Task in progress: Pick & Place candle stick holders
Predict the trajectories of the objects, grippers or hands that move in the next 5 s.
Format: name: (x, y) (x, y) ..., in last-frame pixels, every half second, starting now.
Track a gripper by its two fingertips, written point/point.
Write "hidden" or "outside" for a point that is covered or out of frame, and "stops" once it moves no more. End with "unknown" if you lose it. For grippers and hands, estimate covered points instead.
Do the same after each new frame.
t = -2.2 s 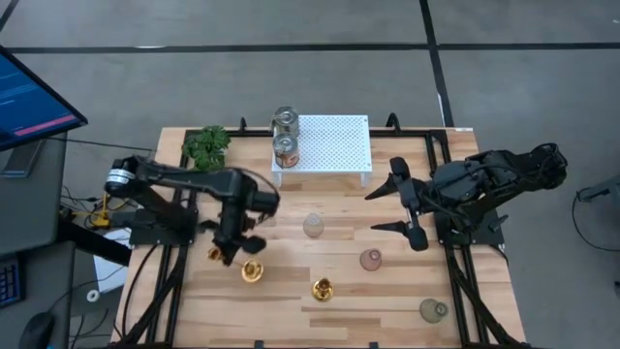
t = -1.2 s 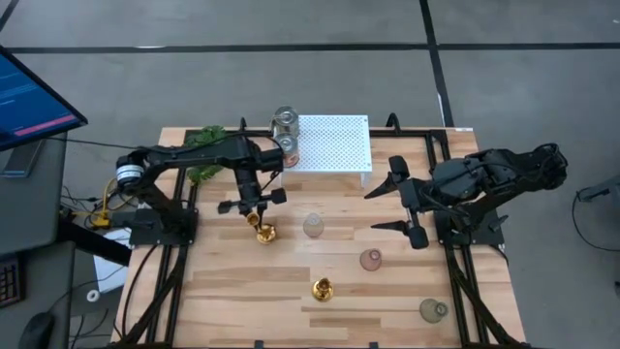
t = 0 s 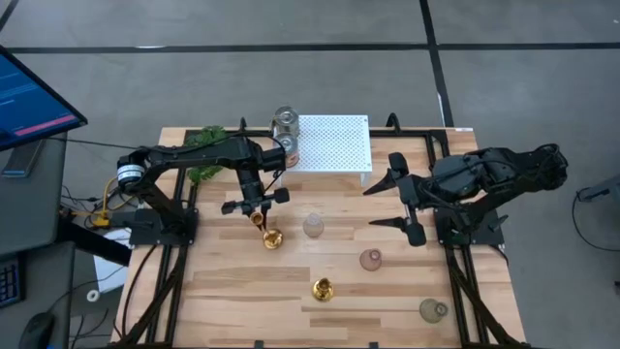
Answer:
tall gold candlestick holder: (266, 230) (269, 229) (269, 229) (269, 229) (269, 229) (269, 229) (269, 229) (269, 229) (269, 229) (268, 230) (277, 214)
robot's left gripper: (261, 230)/(264, 229) (262, 229)/(269, 228) (262, 227)/(275, 223) (255, 211)/(269, 203) (246, 174)/(252, 163) (188, 92)/(175, 98) (205, 112)/(205, 112) (221, 116)/(221, 116) (215, 126)/(215, 126) (224, 138)/(224, 138) (226, 141)/(226, 141)
robot's right gripper: (369, 223)/(364, 196) (369, 223)/(364, 195) (368, 220)/(363, 193) (361, 208)/(358, 180) (319, 187)/(322, 163) (281, 222)/(283, 202) (267, 230)/(269, 210) (265, 230)/(268, 211) (262, 232)/(265, 214) (264, 226)/(264, 222) (266, 217)/(266, 216)

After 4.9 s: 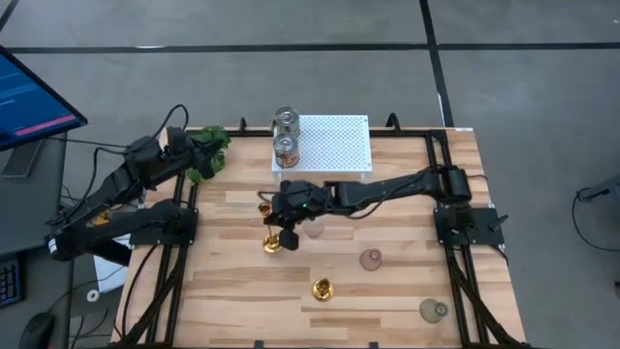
tall gold candlestick holder: (268, 228) (314, 157) (337, 98) (348, 99) (354, 101) (357, 102) stops
robot's right gripper: (263, 222)/(263, 221) (314, 148)/(314, 148) (336, 90)/(336, 90) (347, 88)/(347, 88) (350, 94)/(350, 94) (360, 88)/(360, 88) (359, 92)/(359, 92) (359, 93)/(360, 92) (359, 95)/(361, 92) (379, 100)/(390, 89) (376, 175)/(379, 161)

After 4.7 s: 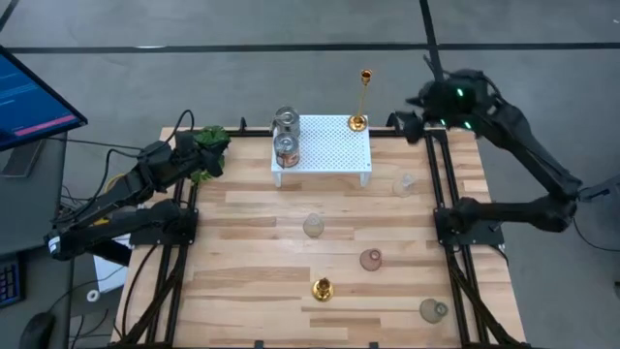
short gold candlestick holder: (323, 289) (323, 289) (323, 289) (323, 289) (323, 289) (321, 288) (319, 285) (323, 259) (340, 205) (366, 143) (363, 136)
robot's right gripper: (393, 114)/(403, 102) (364, 213)/(366, 196) (337, 269)/(337, 247) (328, 295)/(326, 273) (321, 297)/(319, 275) (322, 292)/(320, 277) (317, 287)/(317, 284) (315, 272)/(315, 272) (337, 186)/(338, 185) (368, 134)/(368, 134) (364, 126)/(364, 126)

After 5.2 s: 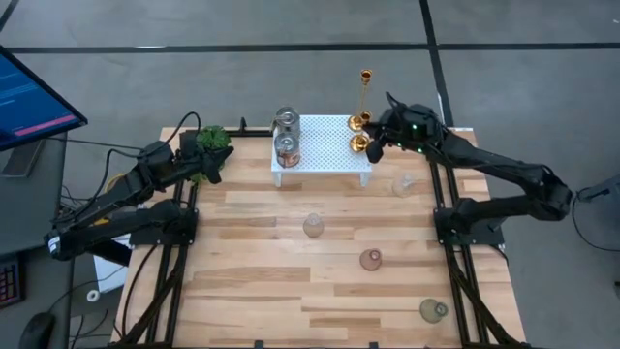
robot's right gripper: (361, 125)/(361, 125) (358, 124)/(358, 124) (358, 126)/(359, 124) (357, 131)/(362, 125) (360, 135)/(370, 123) (402, 164)/(413, 152) (404, 179)/(412, 166) (409, 184)/(417, 170) (413, 197)/(418, 181) (402, 186)/(411, 166) (401, 184)/(411, 166)

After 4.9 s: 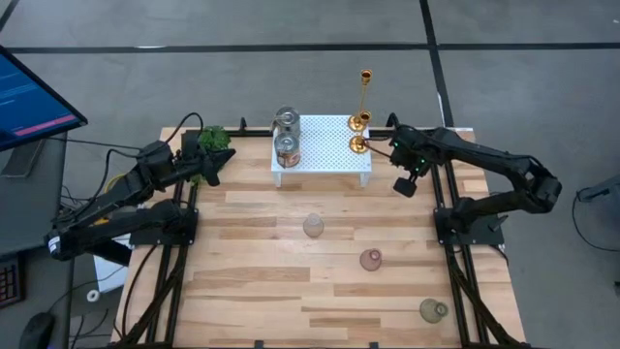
clear glass candlestick holder: (403, 184) (403, 184) (403, 184) (403, 184) (401, 185) (395, 187) (389, 185) (354, 173) (332, 151) (325, 139) (322, 135)
robot's right gripper: (402, 185)/(412, 167) (403, 190)/(413, 172) (403, 186)/(410, 173) (405, 184)/(408, 177) (404, 187)/(407, 180) (393, 199)/(396, 191) (383, 195)/(387, 186) (350, 189)/(353, 179) (326, 159)/(329, 149) (321, 151)/(324, 141) (319, 148)/(322, 138)

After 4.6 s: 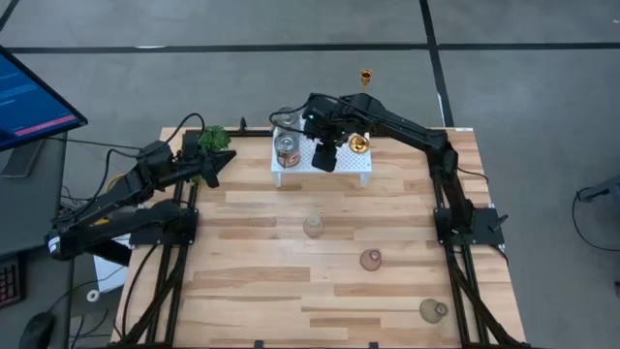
robot's right gripper: (320, 151)/(323, 141) (319, 147)/(322, 138) (315, 146)/(319, 135) (313, 149)/(316, 139) (313, 149)/(317, 135) (316, 139)/(322, 122) (311, 160)/(311, 159) (314, 152)/(314, 152) (310, 139)/(310, 139) (311, 124)/(311, 124) (315, 120)/(315, 120)

